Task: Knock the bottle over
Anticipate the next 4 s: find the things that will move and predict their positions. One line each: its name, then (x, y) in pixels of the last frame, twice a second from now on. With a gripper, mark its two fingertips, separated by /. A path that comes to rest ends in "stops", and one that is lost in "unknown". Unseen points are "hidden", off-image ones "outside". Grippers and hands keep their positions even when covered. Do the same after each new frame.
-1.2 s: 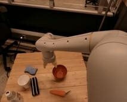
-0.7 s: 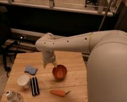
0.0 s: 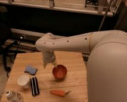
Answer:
clear plastic bottle: (14, 98) (14, 98) (14, 98) (14, 98) (14, 98) (15, 98) (16, 96) (18, 95) (20, 92)
robot's right gripper: (45, 68)/(57, 67) (44, 67)/(56, 66) (36, 69)/(49, 66) (20, 80)/(34, 74) (10, 91)/(14, 87) outside outside outside/(8, 101) (19, 84)/(20, 83)

